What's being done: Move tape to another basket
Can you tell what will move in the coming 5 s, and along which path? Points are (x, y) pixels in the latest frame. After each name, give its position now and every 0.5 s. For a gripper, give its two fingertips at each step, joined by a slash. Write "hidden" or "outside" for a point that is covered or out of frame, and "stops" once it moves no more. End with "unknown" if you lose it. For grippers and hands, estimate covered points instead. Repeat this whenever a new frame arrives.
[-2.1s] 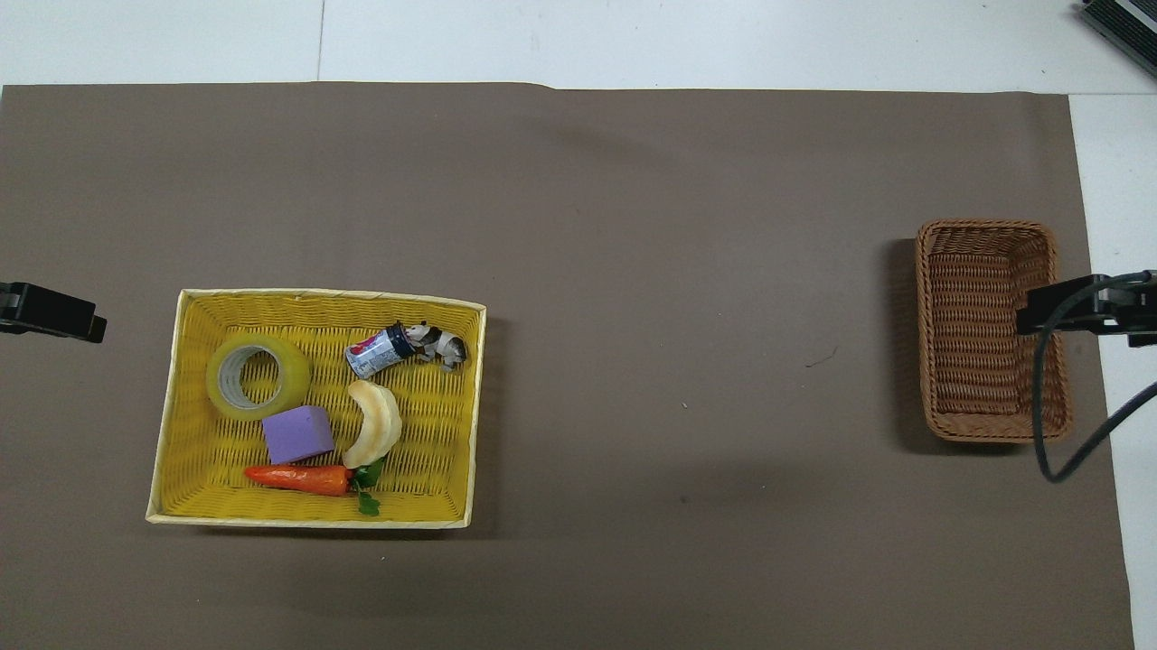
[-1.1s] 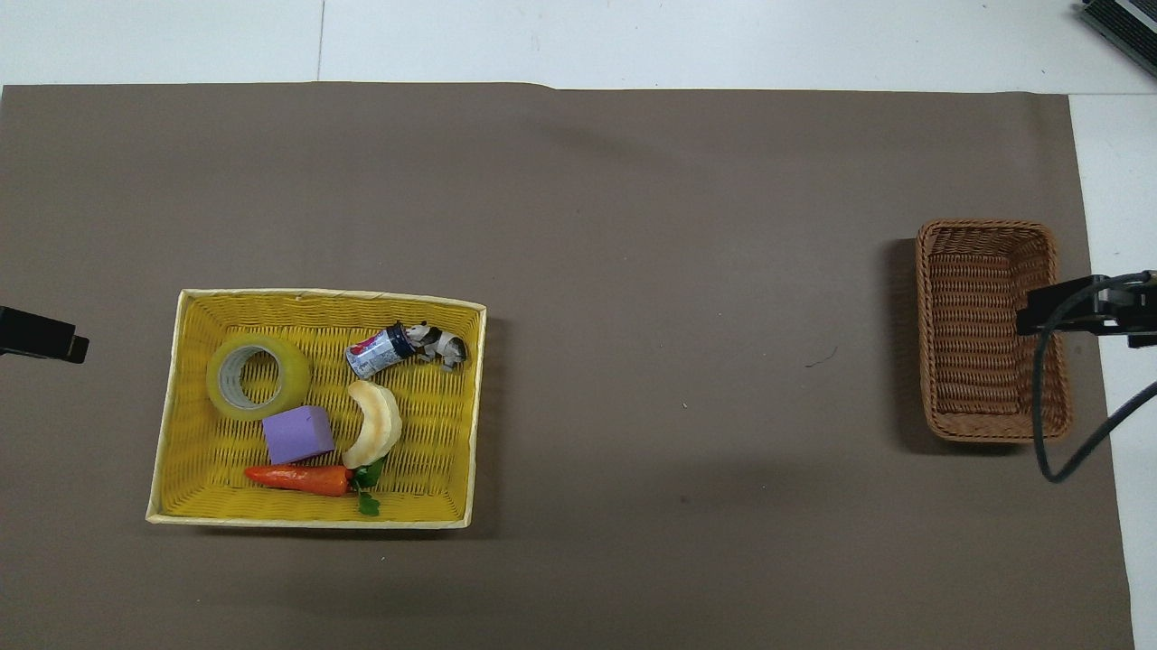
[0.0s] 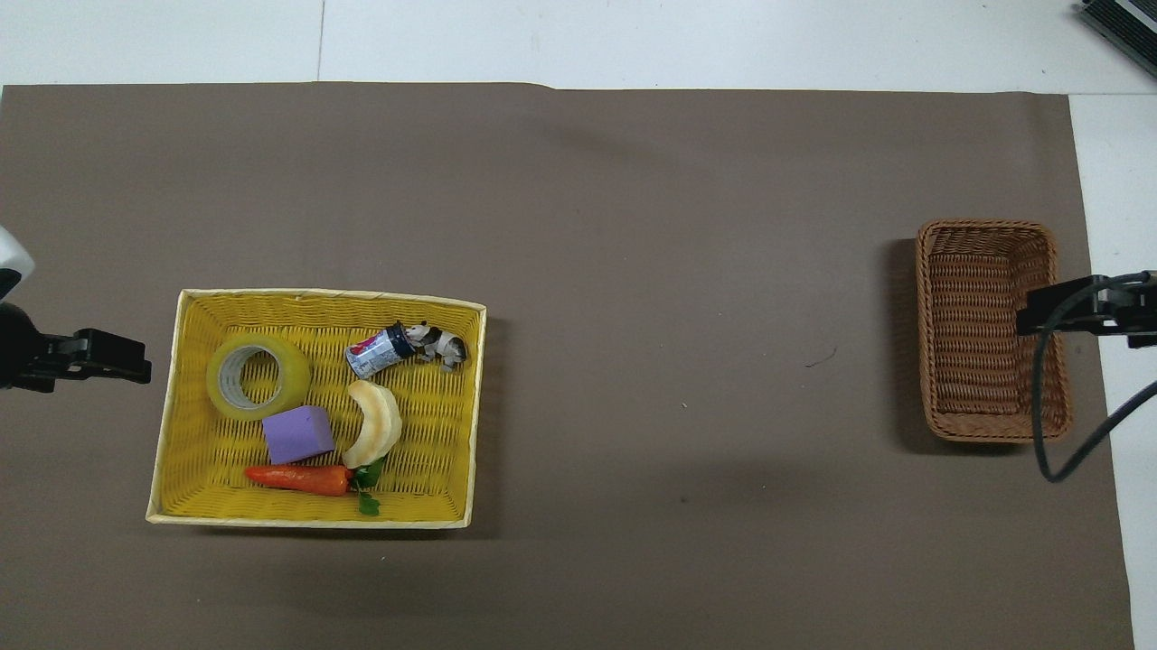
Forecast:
yellow tape roll: (258, 376) (258, 376) (259, 377) (261, 388) (261, 385) (198, 325) (159, 317) (171, 336) (284, 349) (422, 358) (495, 353)
robot's left gripper: (172, 374)/(88, 399) (213, 376)/(145, 419) (247, 399)/(204, 428) (242, 401)/(227, 410) (215, 372)/(199, 380) (153, 318)/(133, 324) (107, 324)/(84, 325) (178, 340)/(157, 338) (317, 355)/(298, 352) (431, 348)/(412, 342) (477, 333)/(458, 327)
robot's right gripper: (1130, 334)/(1026, 322) (1130, 334)/(1026, 322) (1129, 336)/(1025, 324) (1129, 336)/(1025, 324) (1129, 337)/(1025, 325) (1126, 338)/(1022, 327) (961, 294)/(872, 303) (727, 284)/(656, 267) (606, 303)/(535, 280) (541, 303)/(479, 264) (553, 314)/(493, 280)

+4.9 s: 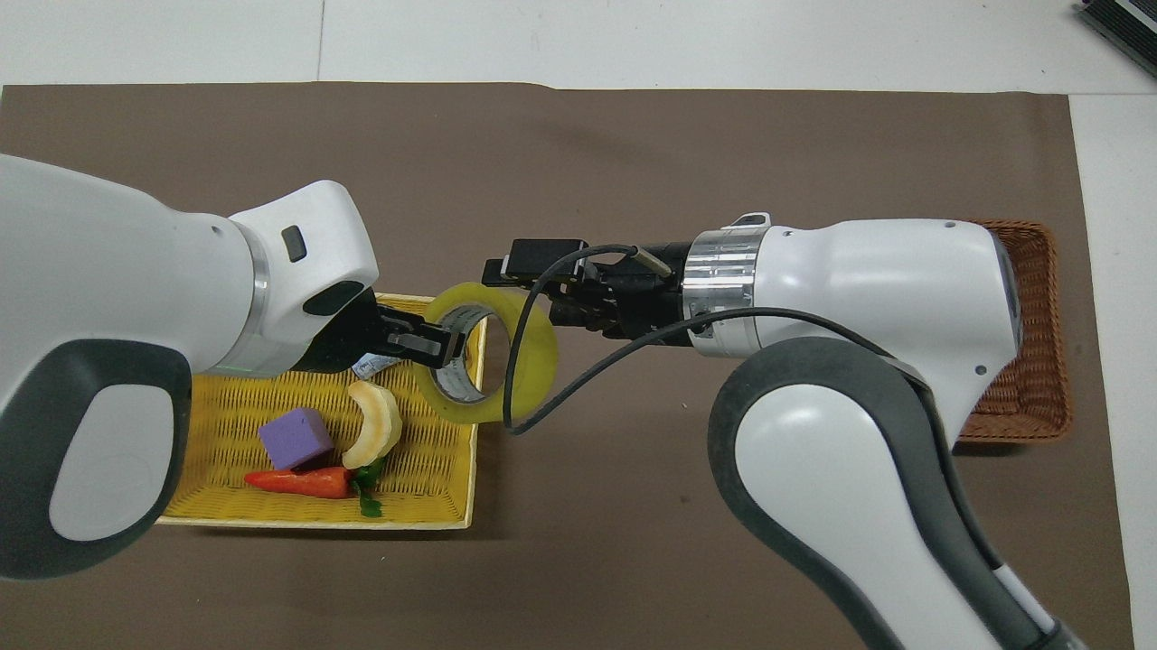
yellow tape roll: (486, 354) (517, 352) (532, 365) (545, 357) (600, 341) (818, 312) (971, 305) (995, 323) (989, 338) (982, 345) (1002, 364)
robot's left gripper: (460, 338)/(442, 332) (490, 339)/(472, 333) (507, 320)/(444, 320) (408, 311)/(326, 324) (219, 289)/(131, 307) (116, 318)/(19, 320) (89, 330)/outside stops
robot's right gripper: (551, 312)/(492, 276) (538, 310)/(500, 289) (547, 318)/(511, 297) (564, 311)/(528, 290) (695, 286)/(670, 258) (894, 261)/(886, 223) (986, 291)/(975, 263) (1002, 302)/(991, 285) (991, 307)/(980, 291) (985, 315)/(974, 299) (999, 314)/(982, 290)

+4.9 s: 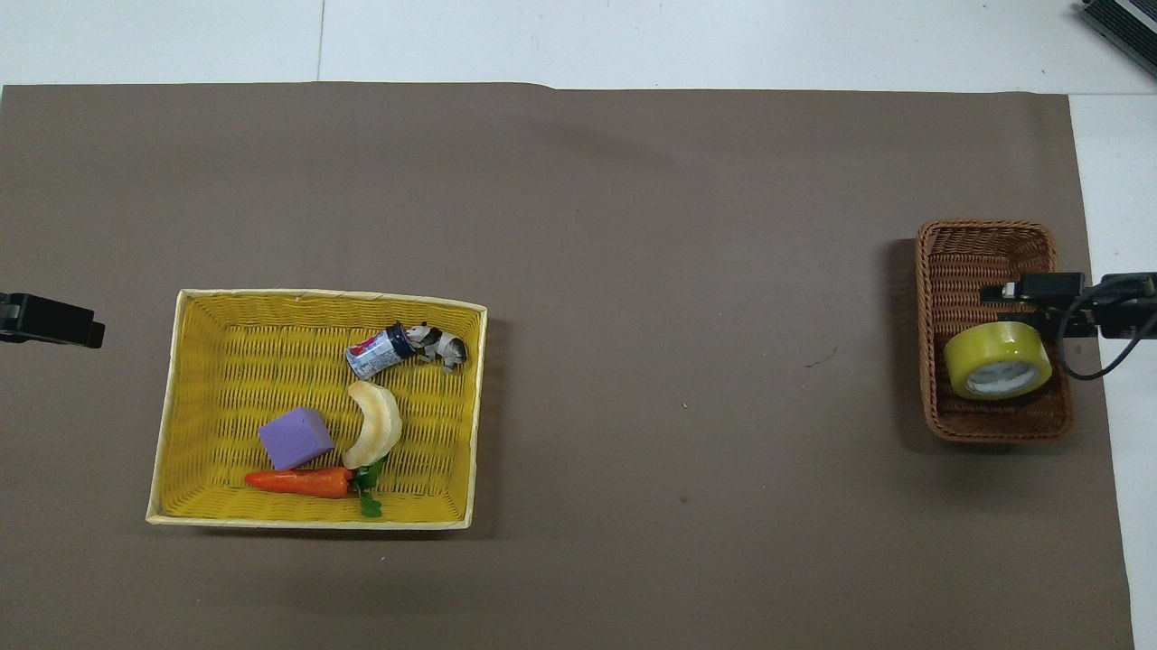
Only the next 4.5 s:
yellow tape roll: (998, 359) (1011, 377) (1018, 387) stops
robot's right gripper: (996, 318)/(979, 294) (1021, 290)/(1003, 267) (1056, 217)/(1008, 207) (1036, 218)/(957, 208) (1061, 276)/(967, 259) (1140, 321)/(1036, 300) (1130, 346)/(1028, 331) outside/(1061, 332) (1154, 349)/(1048, 336) (1152, 348)/(1046, 336)

